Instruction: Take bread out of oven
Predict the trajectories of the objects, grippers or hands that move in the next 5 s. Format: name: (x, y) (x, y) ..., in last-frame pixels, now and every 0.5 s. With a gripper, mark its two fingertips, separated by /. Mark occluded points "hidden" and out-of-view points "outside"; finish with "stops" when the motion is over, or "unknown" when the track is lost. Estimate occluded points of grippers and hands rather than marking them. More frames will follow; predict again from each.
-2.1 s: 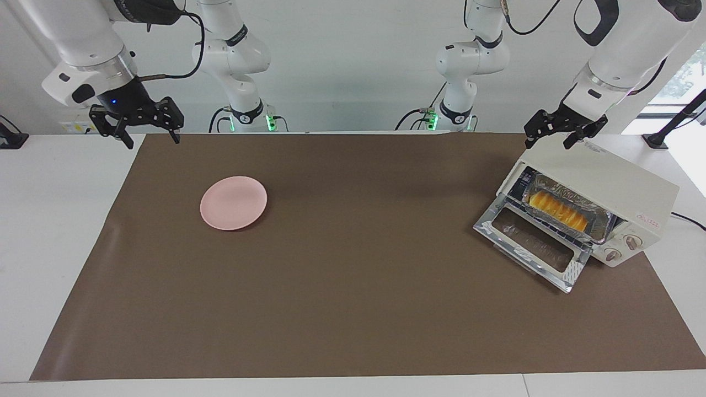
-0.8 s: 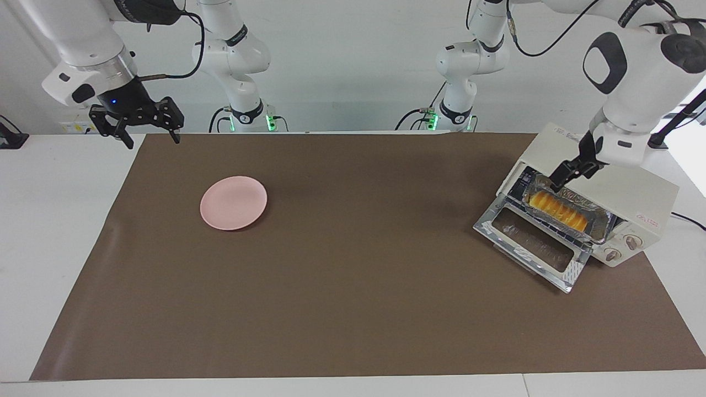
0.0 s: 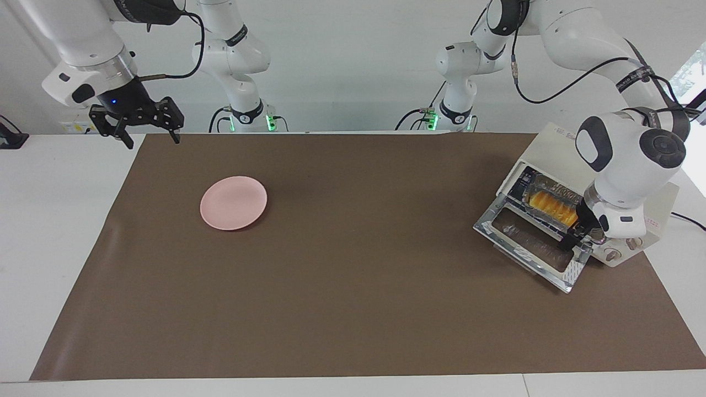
yellow ridged bread: (558, 211) (558, 211) (558, 211) (556, 213) (544, 222) (489, 227) (403, 224) (364, 228) (354, 232) stops
aluminium foil tray: (566, 208) (566, 208) (566, 208) (565, 210) (554, 221) (501, 227) (415, 224) (374, 226) (362, 228) stops
robot's left gripper: (564, 248)/(582, 226) (553, 243)/(571, 222) (548, 244)/(564, 224) (547, 239)/(556, 228) (556, 235)/(557, 235) (463, 238)/(463, 238) (380, 225)/(381, 224) (352, 226)/(353, 226) (333, 226)/(346, 226) (389, 204)/(424, 198) (513, 146)/(548, 137)
robot's right gripper: (133, 146)/(176, 141) (133, 146)/(176, 141) (133, 146)/(176, 141) (133, 146)/(176, 141) (133, 146)/(176, 141) (131, 145)/(174, 141) (130, 145)/(173, 141) (131, 145)/(175, 141) (136, 146)/(179, 141) (182, 160)/(222, 155) (247, 194)/(283, 188)

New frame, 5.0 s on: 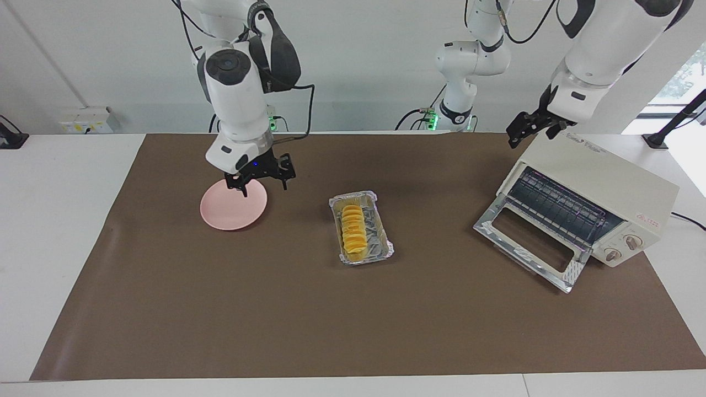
yellow ridged bread: (353, 232) (353, 232) (353, 232) (353, 232) (351, 232) (341, 231) (293, 249) (247, 273) (236, 284) stops
aluminium foil tray: (361, 228) (361, 228) (361, 228) (360, 229) (359, 229) (349, 228) (298, 248) (249, 272) (239, 283) stops
robot's left gripper: (512, 147)/(547, 138) (528, 122)/(563, 115) (535, 124)/(569, 118) (529, 125)/(564, 120) (527, 139)/(560, 134) stops
robot's right gripper: (246, 194)/(282, 187) (289, 222)/(322, 217) (318, 238)/(347, 234) (324, 244)/(344, 241) (333, 245)/(336, 245) (332, 238)/(332, 238) (264, 263)/(265, 263) (219, 289)/(220, 289) (216, 301)/(216, 301) (207, 300)/(222, 298) (207, 282)/(243, 275)

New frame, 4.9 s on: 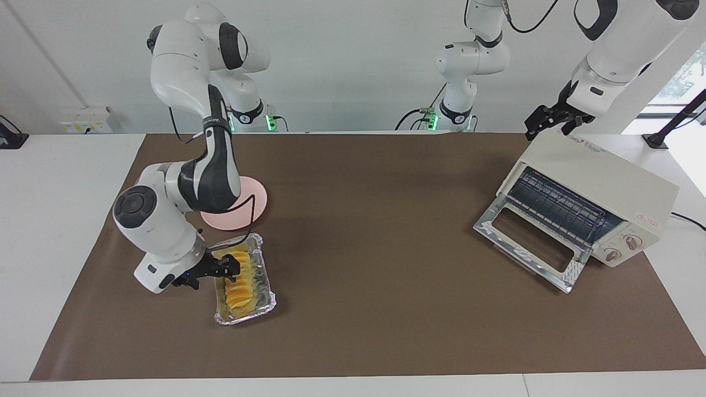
yellow ridged bread: (238, 280) (238, 280) (238, 280) (240, 281) (239, 276) (229, 262) (224, 243) (227, 213) (233, 203) (236, 205) (238, 205)
robot's right gripper: (199, 286)/(233, 279) (221, 284)/(257, 276) (229, 284)/(263, 276) (231, 286)/(258, 280) (241, 284)/(245, 283) (224, 278)/(226, 278) (217, 240)/(220, 239) (222, 207)/(225, 206) (233, 204)/(235, 203) (235, 208)/(240, 208) (218, 202)/(246, 197)

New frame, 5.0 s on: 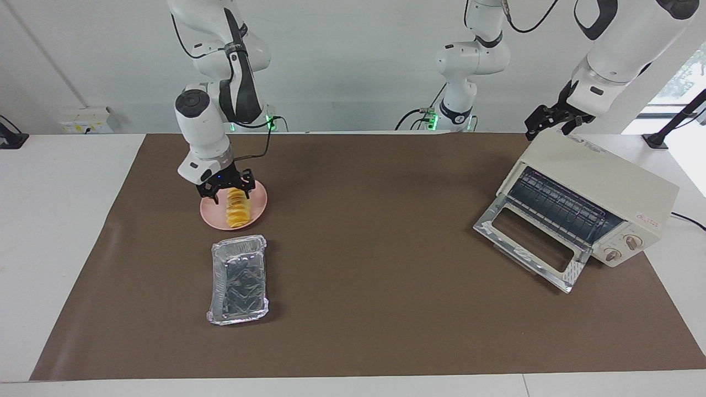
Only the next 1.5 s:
robot's right gripper: (218, 202)/(246, 197) (194, 190)/(230, 185) (165, 147)/(206, 143) (141, 132)/(184, 126)

